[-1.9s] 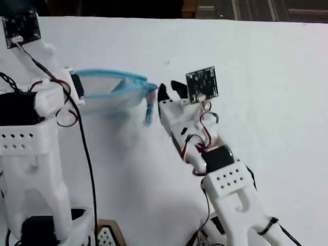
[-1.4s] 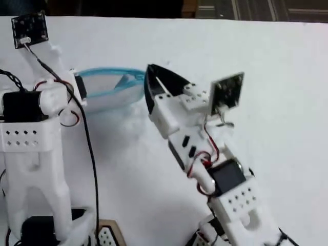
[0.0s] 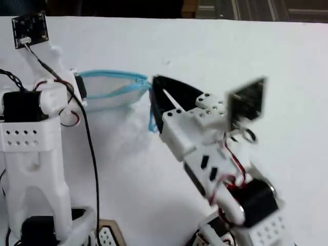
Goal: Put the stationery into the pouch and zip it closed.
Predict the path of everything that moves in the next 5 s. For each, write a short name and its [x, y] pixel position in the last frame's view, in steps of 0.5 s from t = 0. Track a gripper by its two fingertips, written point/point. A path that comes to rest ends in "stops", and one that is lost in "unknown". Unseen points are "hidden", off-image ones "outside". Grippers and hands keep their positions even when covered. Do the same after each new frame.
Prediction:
clear pouch with blue zipper: [110, 92] [110, 92] [110, 91] [111, 89] [111, 88] [111, 91] [118, 99] [125, 114] [116, 109] [119, 111] [120, 113]
left gripper: [76, 85]/[78, 88] [76, 85]/[78, 88] [76, 85]/[78, 88] [76, 85]/[78, 88] [77, 85]/[78, 88] [78, 83]/[80, 86] [78, 72]/[86, 74] [52, 59]/[82, 53] [17, 77]/[55, 61] [81, 124]/[120, 124] [106, 106]/[141, 112]
right gripper: [154, 77]/[157, 76] [153, 95]/[157, 94] [150, 103]/[155, 102] [141, 94]/[151, 95] [148, 79]/[159, 80] [204, 43]/[208, 42] [199, 23]/[207, 22] [134, 3]/[150, 0] [87, 0]/[101, 0] [73, 0]/[85, 0] [67, 0]/[77, 0]

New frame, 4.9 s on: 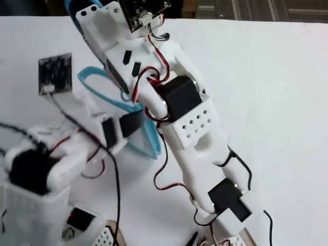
clear pouch with blue zipper: [121, 113] [114, 112] [107, 112] [119, 112] [131, 113] [143, 105] [152, 86] [152, 86] [158, 94] stops
left gripper: [107, 104]/[145, 110] [104, 115]/[125, 119] [101, 126]/[106, 128] [93, 130]/[97, 132] [85, 135]/[89, 136] [80, 138]/[84, 139] [80, 138]/[84, 139] [91, 121]/[94, 121] [70, 112]/[73, 113] [71, 124]/[75, 124] [75, 137]/[78, 138]
right gripper: [67, 0]/[77, 0] outside outside outside outside [210, 6]/[216, 5] [200, 22]/[206, 18] [204, 59]/[208, 56] [185, 88]/[189, 84] [190, 139]/[193, 136] [190, 161]/[193, 158]

